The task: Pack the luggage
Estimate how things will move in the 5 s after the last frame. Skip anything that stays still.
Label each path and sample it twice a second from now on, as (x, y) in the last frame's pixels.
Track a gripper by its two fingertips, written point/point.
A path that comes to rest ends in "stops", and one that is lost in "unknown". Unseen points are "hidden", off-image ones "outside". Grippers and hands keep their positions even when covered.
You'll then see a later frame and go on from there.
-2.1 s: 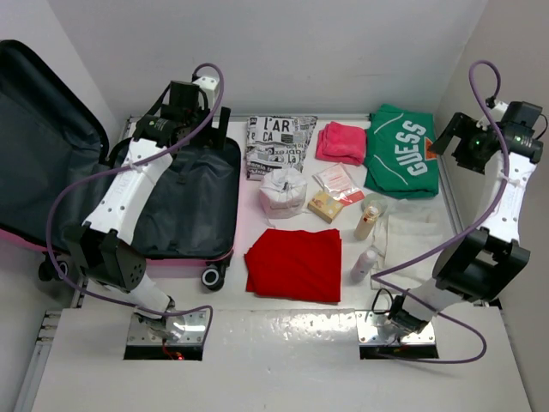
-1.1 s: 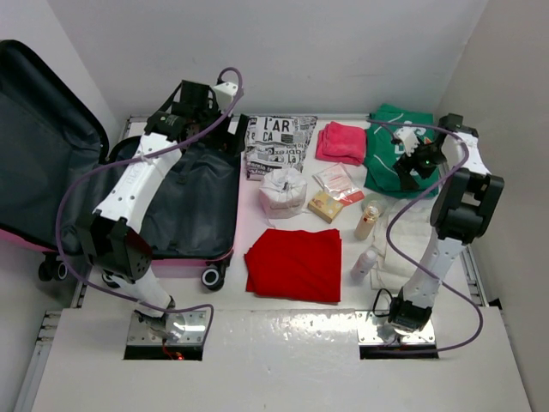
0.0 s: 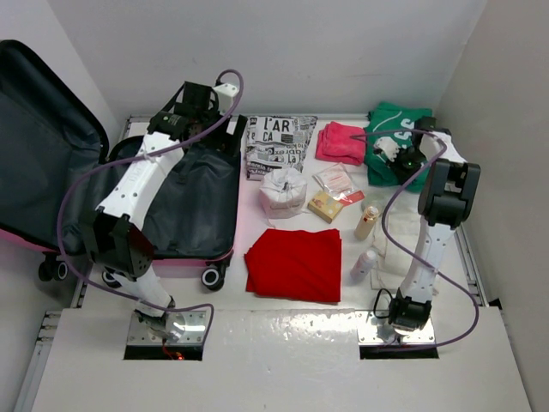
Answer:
green GUESS shirt: (400, 148) (400, 137) (398, 116) (364, 99) (310, 91) (226, 130) (197, 163) (198, 183) (192, 203) stops
robot's left gripper: (212, 134)/(238, 146) (210, 135)/(237, 144) (201, 135)/(228, 140) (182, 149)/(210, 150) (151, 155)/(180, 152) (122, 160)/(151, 151) (94, 160)/(125, 148) (87, 163)/(118, 150) (91, 168)/(122, 157) (101, 174)/(131, 165) (143, 185)/(165, 185)
robot's right gripper: (401, 181)/(401, 181) (402, 152)/(403, 151) (402, 110)/(404, 110) (358, 80)/(359, 80) (291, 75)/(292, 75) (197, 127)/(198, 127) (199, 199)/(200, 199) (196, 233)/(197, 232) (199, 246)/(200, 244) (194, 250)/(200, 236) (216, 167)/(229, 152)

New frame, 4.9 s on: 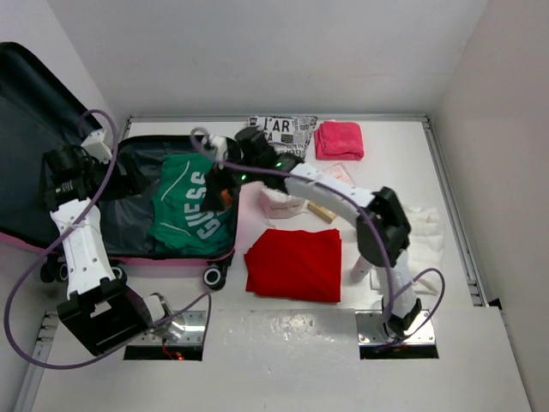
white drawstring pouch: (283, 193) (283, 193) (283, 193) (282, 193) (276, 170) (176, 123) (143, 178) (138, 218) (137, 225) (133, 225) (131, 225)
robot's left gripper: (125, 186)/(149, 181) (203, 157)/(223, 170) (264, 162)/(281, 175) (270, 173)/(283, 186) (271, 170)/(276, 173) (159, 117)/(166, 118) (124, 175)/(132, 174) (121, 221)/(128, 221) (110, 228)/(129, 226) (91, 167)/(120, 169) (199, 131)/(219, 148)
robot's right gripper: (202, 207)/(211, 190) (286, 127)/(306, 121) (358, 136)/(382, 137) (368, 140)/(393, 141) (364, 143)/(388, 143) (347, 145)/(368, 144) (335, 148)/(354, 147) (334, 155)/(353, 154) (335, 154)/(354, 153) (335, 155)/(354, 153) (343, 152)/(363, 152)

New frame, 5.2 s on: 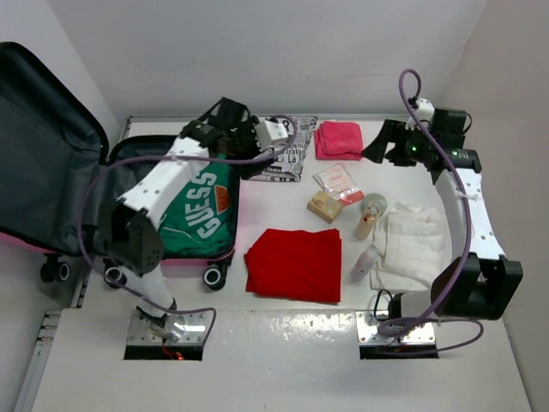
newspaper-print garment: (278, 148) (278, 148) (278, 148) (278, 148) (278, 146) (270, 135) (244, 118) (199, 113) (190, 133) (195, 163) (194, 190)
robot's left gripper: (249, 146)/(259, 171) (269, 158)/(272, 180) (274, 159)/(276, 181) (280, 158)/(280, 180) (281, 165)/(281, 169) (273, 148)/(273, 151) (237, 105)/(237, 108) (179, 102)/(181, 105) (193, 140)/(194, 144) (196, 188)/(197, 191) (198, 224)/(199, 227)
robot's right gripper: (363, 152)/(384, 154) (379, 158)/(401, 160) (381, 160)/(404, 163) (382, 160)/(405, 163) (382, 157)/(404, 160) (380, 156)/(402, 159) (377, 159)/(397, 162) (371, 158)/(390, 161) (366, 158)/(385, 160) (364, 163)/(383, 165) (364, 166)/(382, 168)

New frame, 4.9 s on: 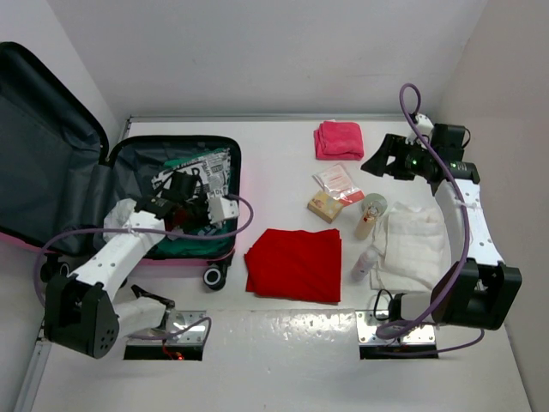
newspaper-print garment: (194, 186) (195, 203) stops
red folded cloth: (294, 265) (294, 265) (294, 265) (294, 265) (297, 265) (303, 265) (293, 227) (256, 151) (152, 174) (149, 178) (148, 178)
small yellow box: (325, 207) (325, 207) (325, 207) (325, 207) (325, 207) (325, 207) (320, 201) (310, 190) stops
robot's left gripper: (199, 217)/(200, 221) (199, 230)/(200, 237) (206, 206)/(208, 231) (276, 194)/(275, 222) (292, 248)/(287, 271) (302, 253)/(299, 269) (304, 254)/(304, 254) (239, 140)/(239, 140) (138, 161)/(138, 161) (146, 181)/(153, 181) (135, 118)/(165, 117)
robot's right gripper: (364, 166)/(382, 169) (363, 166)/(382, 169) (362, 166)/(381, 169) (367, 171)/(386, 175) (391, 177)/(410, 185) (394, 181)/(414, 186) (395, 179)/(414, 184) (380, 168)/(398, 172) (356, 169)/(373, 172) (357, 168)/(375, 170) (363, 160)/(382, 162)

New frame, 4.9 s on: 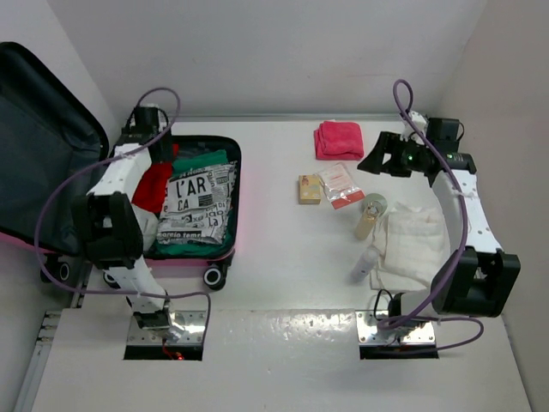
green GUESS shirt: (194, 203) (194, 203) (194, 203) (194, 203) (194, 203) (194, 203) (194, 203) (194, 203) (194, 203) (198, 201) (205, 199)
white drawstring pouch: (131, 227) (131, 227) (131, 227) (131, 227) (131, 227) (131, 227) (131, 227) (131, 227) (131, 227) (134, 226) (142, 225)
newspaper-print garment: (195, 204) (195, 204) (195, 204) (195, 204) (195, 204) (195, 204) (195, 204) (195, 204) (195, 204) (199, 203) (207, 202)
pink towel: (339, 141) (339, 141) (339, 141) (339, 141) (339, 133) (340, 110) (289, 76) (197, 120) (169, 162) (192, 174) (214, 160)
robot's left gripper: (135, 158)/(162, 156) (163, 83)/(197, 90) (181, 113)/(211, 126) (173, 117)/(203, 130) (171, 122)/(200, 135) (160, 133)/(191, 143) (121, 139)/(153, 134) (85, 143)/(117, 130) (81, 159)/(111, 145) (115, 161)/(142, 158) (149, 167)/(175, 168)
robot's right gripper: (360, 165)/(378, 168) (364, 128)/(385, 132) (356, 131)/(374, 141) (353, 140)/(371, 150) (344, 146)/(351, 149) (347, 131)/(349, 132) (300, 76)/(301, 77) (206, 117)/(208, 117) (177, 156)/(179, 156) (210, 176)/(212, 175) (233, 150)/(245, 146)

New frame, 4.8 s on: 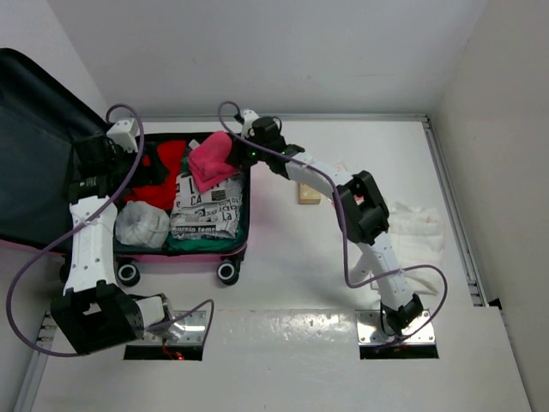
white towel: (408, 248) (408, 248) (408, 248) (408, 248) (408, 248) (408, 248) (408, 247) (409, 244) (413, 234) (457, 176) (353, 149)
robot's left gripper: (142, 171)/(168, 170) (167, 159)/(193, 161) (224, 145)/(243, 150) (218, 168)/(236, 174) (194, 107)/(224, 117) (201, 106)/(231, 118) (208, 101)/(239, 114) (215, 102)/(246, 115) (215, 104)/(246, 116) (216, 108)/(244, 118) (175, 111)/(206, 111)
robot's right gripper: (230, 159)/(234, 157) (242, 137)/(251, 134) (300, 125)/(308, 125) (349, 123)/(361, 123) (426, 186)/(446, 193) (418, 253)/(438, 262) (414, 267)/(441, 275) (416, 264)/(442, 272) (427, 254)/(427, 254) (471, 172)/(472, 172) (379, 107)/(380, 107)

